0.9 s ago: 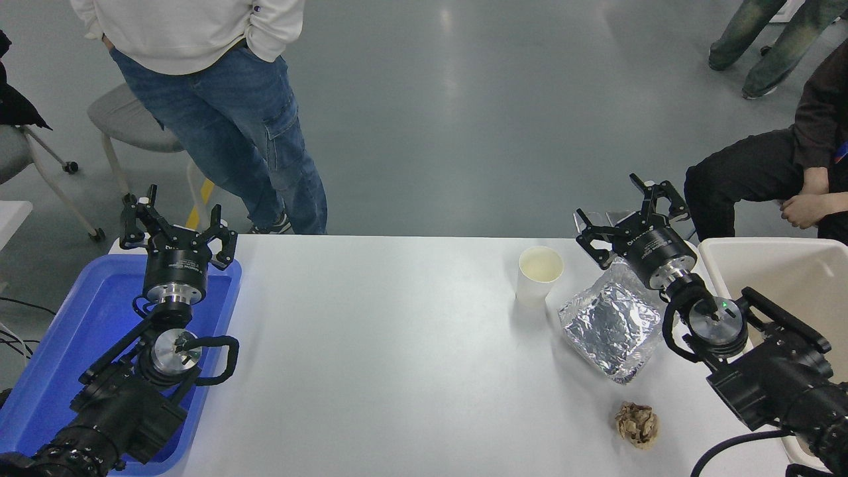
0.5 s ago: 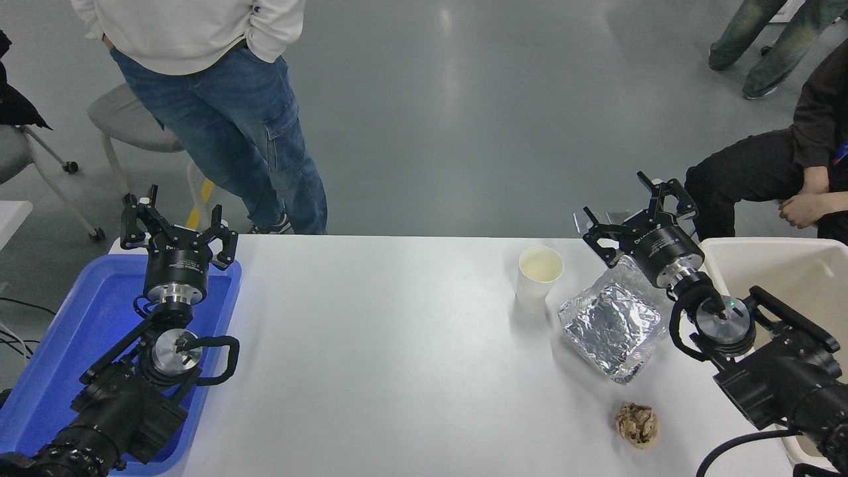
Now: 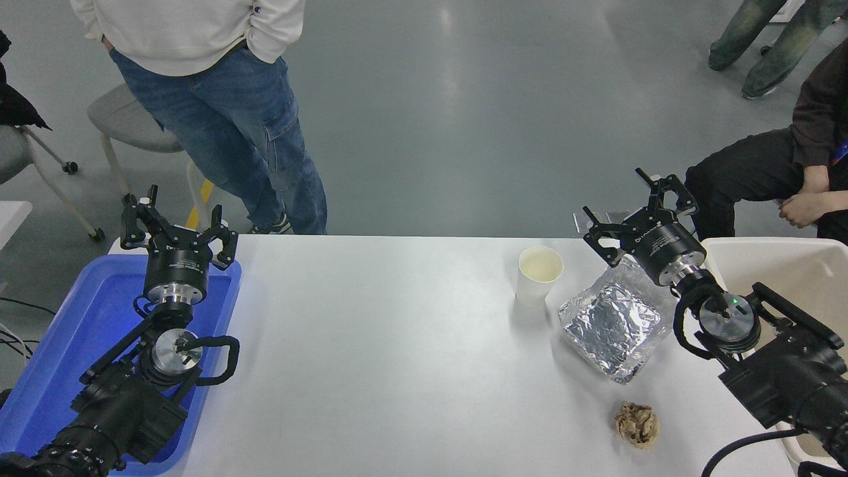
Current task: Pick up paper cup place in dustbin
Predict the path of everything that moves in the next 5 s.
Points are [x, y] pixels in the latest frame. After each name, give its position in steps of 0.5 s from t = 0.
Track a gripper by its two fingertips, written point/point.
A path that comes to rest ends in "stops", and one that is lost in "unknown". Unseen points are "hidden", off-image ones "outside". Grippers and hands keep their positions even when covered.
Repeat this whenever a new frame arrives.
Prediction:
robot's right gripper: [629, 167]/[584, 204] [600, 113]/[585, 171] [572, 156]/[611, 192] [624, 238]/[686, 234] [622, 260]/[695, 249] [599, 267]/[674, 256] [555, 220]/[618, 213] [517, 223]/[568, 222] [531, 254]/[579, 253] [546, 261]/[591, 261] [560, 271]/[572, 271]

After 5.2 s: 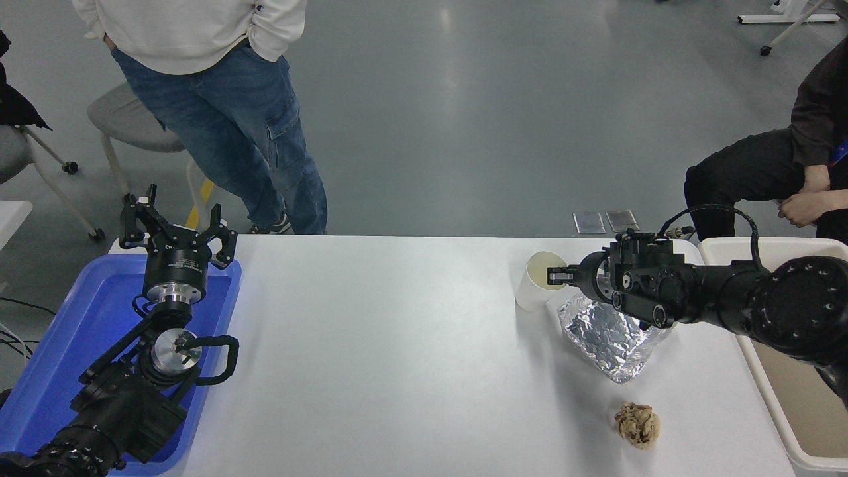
white paper cup: [539, 280] [544, 276] [572, 216] [619, 152] [693, 143] [831, 179] hidden [820, 333] hidden hidden hidden
robot's right gripper: [566, 274]/[566, 274] [566, 273]/[566, 273] [599, 199]/[599, 199] [645, 126]/[645, 126] [731, 115]/[731, 115] outside outside [834, 324]/outside [813, 320]/outside [746, 262]/[808, 278] [657, 252]/[721, 246]

